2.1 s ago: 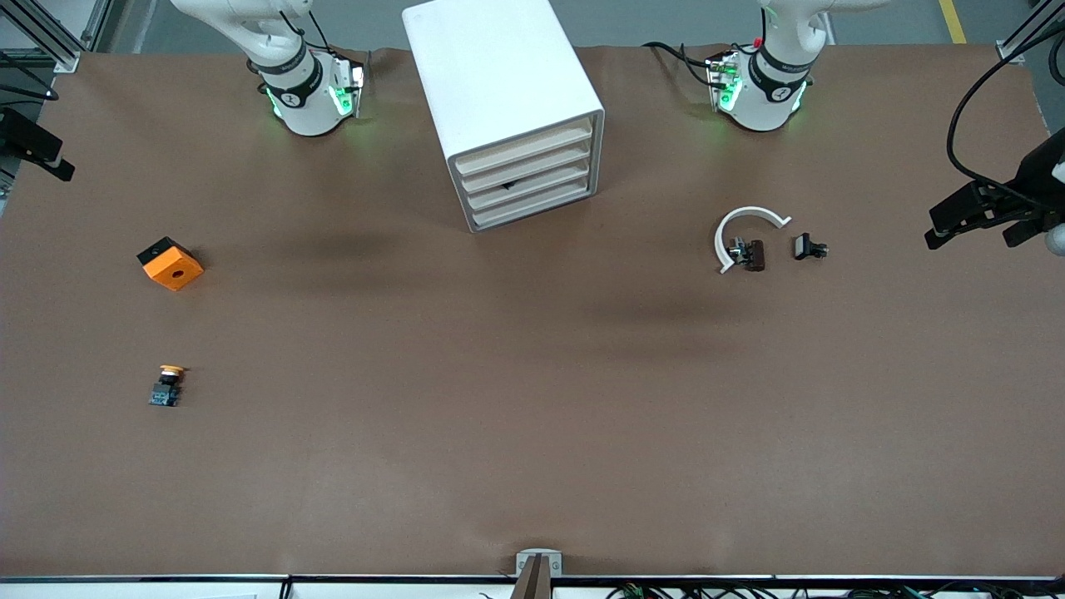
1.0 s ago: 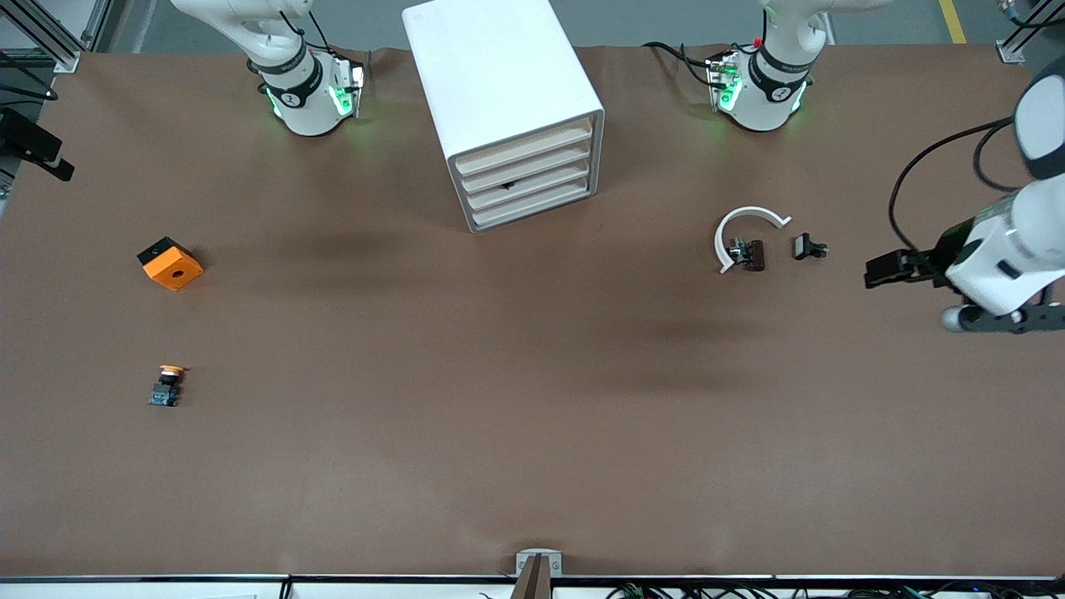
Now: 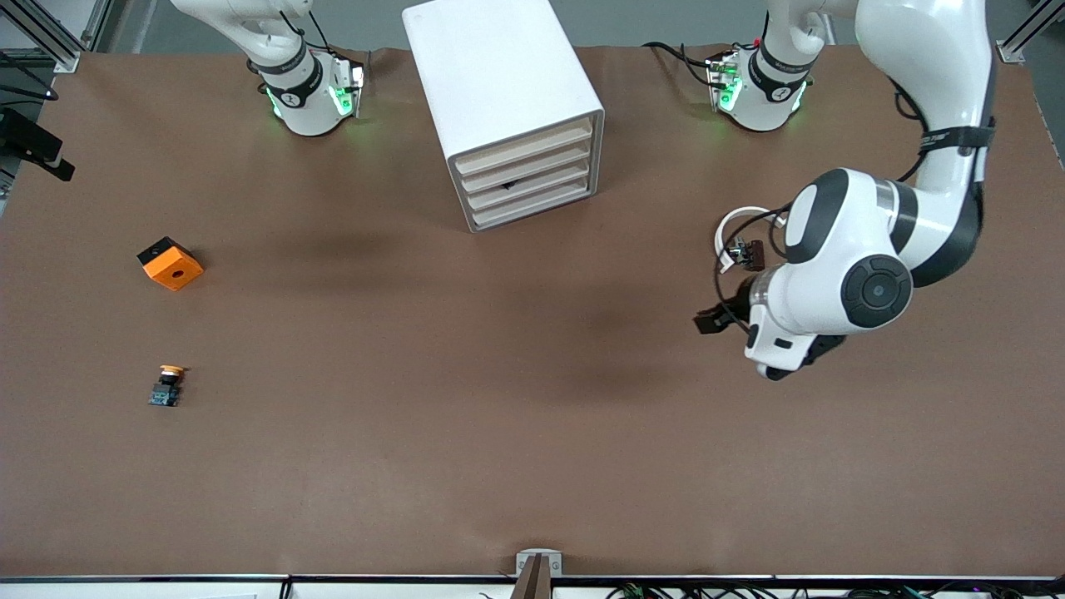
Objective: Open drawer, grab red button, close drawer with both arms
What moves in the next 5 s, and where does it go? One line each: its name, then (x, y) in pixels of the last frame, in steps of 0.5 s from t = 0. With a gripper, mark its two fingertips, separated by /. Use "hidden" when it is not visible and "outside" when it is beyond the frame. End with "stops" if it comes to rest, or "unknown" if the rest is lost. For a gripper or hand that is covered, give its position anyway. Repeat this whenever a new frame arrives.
white drawer: (509, 120) (509, 120) (509, 120) (509, 120) (509, 120) (509, 120) (509, 120) (509, 120) (515, 133) (526, 161) (533, 180)
robot's left gripper: (706, 317)/(751, 292) (626, 307)/(653, 265) (588, 278)/(602, 236) (584, 232)/(594, 197) (568, 203)/(572, 181) (565, 176)/(568, 161) (561, 155)/(564, 141) (563, 141)/(563, 137) (565, 144)/(566, 141) (582, 181)/(583, 177) (595, 212)/(597, 208)
robot's right gripper: outside/(69, 175) outside/(69, 175) outside/(70, 174) (1, 171)/(72, 172) (3, 170)/(73, 172) (4, 169)/(73, 172) (4, 169)/(73, 172) outside/(63, 170) (24, 199)/(90, 202) (49, 233)/(111, 238) (44, 242)/(105, 249)

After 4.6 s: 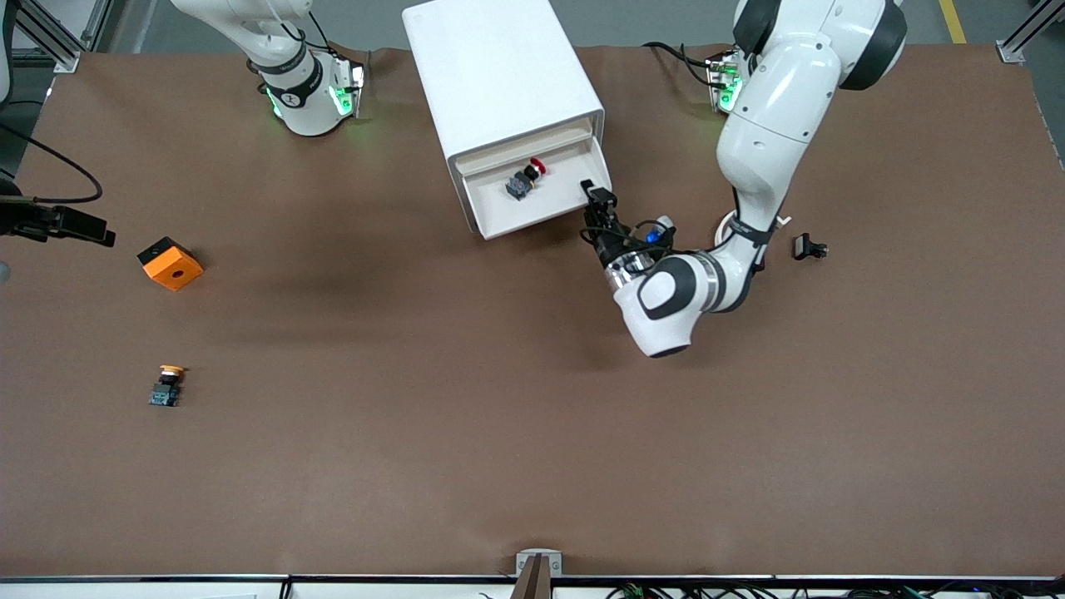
red push button: (526, 178) (532, 195) (537, 213) stops
white drawer: (527, 165) (533, 182) (539, 199) stops
robot's left gripper: (583, 185)/(584, 181) (596, 213)/(598, 209) (594, 223)/(599, 205) (590, 241)/(602, 207) (583, 254)/(602, 215) (602, 276)/(628, 236) (613, 315)/(644, 279) (629, 350)/(661, 318) (635, 380)/(671, 352) (630, 390)/(670, 368) (615, 385)/(657, 366)
robot's right gripper: (48, 236)/(110, 241) (45, 242)/(106, 250) (65, 240)/(123, 255) (160, 236)/(212, 260) (302, 206)/(349, 238) (414, 211)/(459, 240) (471, 210)/(512, 238) (497, 209)/(538, 235) (511, 209)/(551, 233) (513, 212)/(550, 236) (524, 219)/(541, 230)

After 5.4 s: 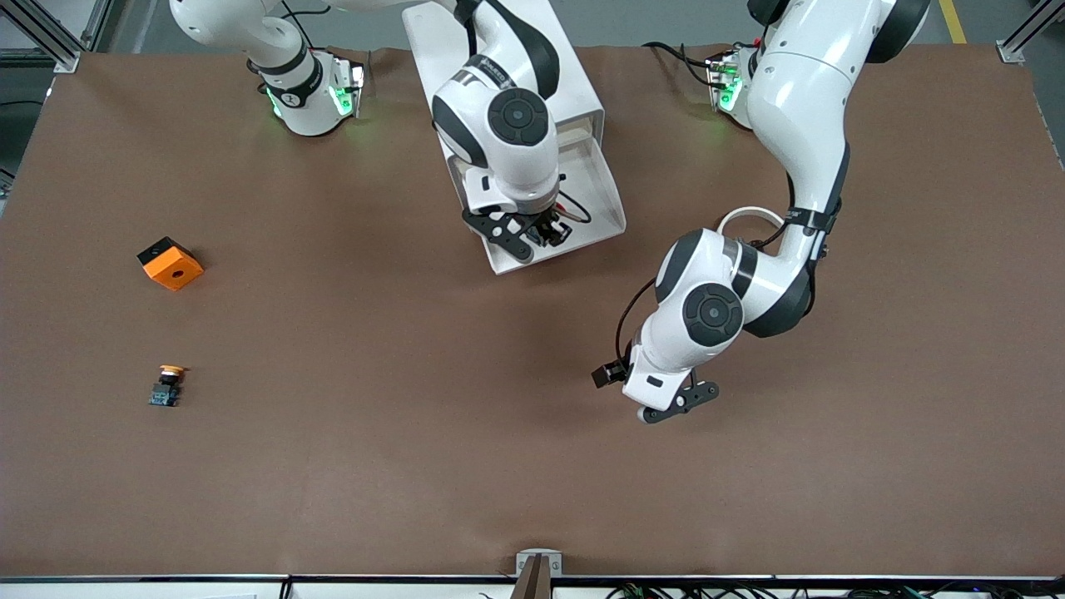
red push button: (548, 221) (497, 257) (347, 316) (227, 342) (211, 355) (217, 366) (223, 377) (222, 379) stops
white drawer: (539, 200) (539, 200) (539, 200) (539, 200) (532, 180) (522, 155) (513, 130) (510, 121) stops
robot's left gripper: (605, 379)/(649, 362) (596, 373)/(641, 358) (568, 336)/(614, 323) (545, 306)/(589, 293) (532, 268)/(576, 256) (511, 239)/(553, 222) (499, 221)/(539, 201) (492, 209)/(531, 188) (490, 202)/(528, 180) (493, 204)/(530, 182) (539, 263)/(578, 242)
robot's right gripper: (528, 228)/(545, 239) (474, 267)/(493, 279) (325, 335)/(347, 343) (199, 361)/(222, 365) (185, 379)/(206, 382) (196, 391)/(216, 394) (206, 393)/(226, 396) (203, 394)/(222, 397) (203, 395)/(222, 398) (203, 397)/(222, 399) (184, 401)/(226, 406)

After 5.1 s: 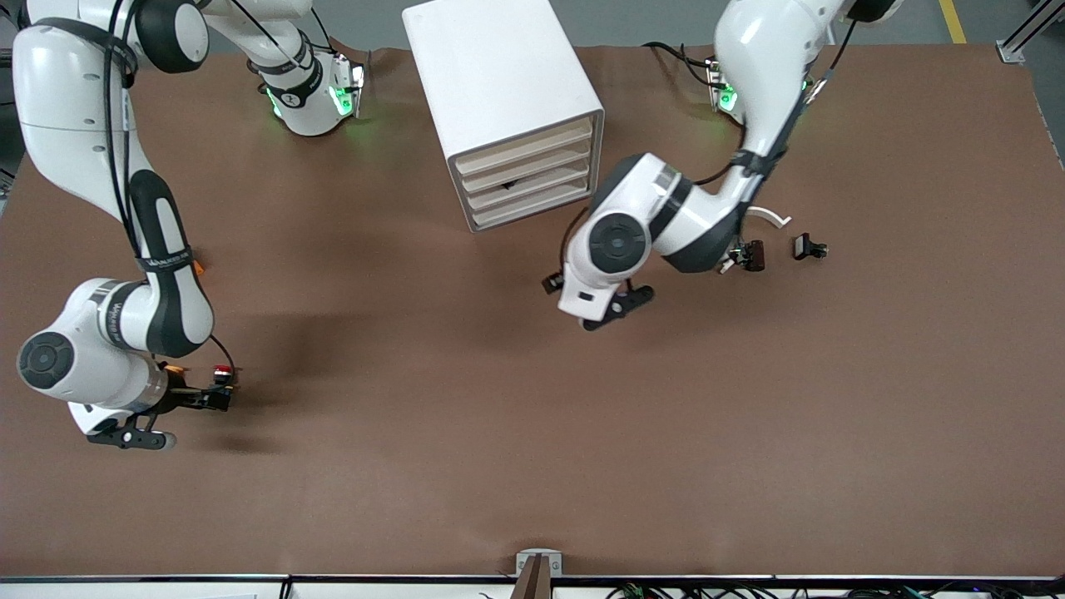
robot's left gripper: (557, 280)/(598, 258) (649, 293)/(700, 278) (771, 247)/(828, 242) (850, 201)/(908, 202) (908, 210)/(973, 211) (935, 246)/(1004, 245) stops
robot's right gripper: (176, 401)/(221, 406) (117, 363)/(167, 369) (51, 298)/(108, 304) (15, 276)/(79, 282) (2, 269)/(67, 274) outside/(58, 272) outside/(44, 239) outside/(36, 223) outside/(35, 203) outside/(35, 194) outside/(57, 191)

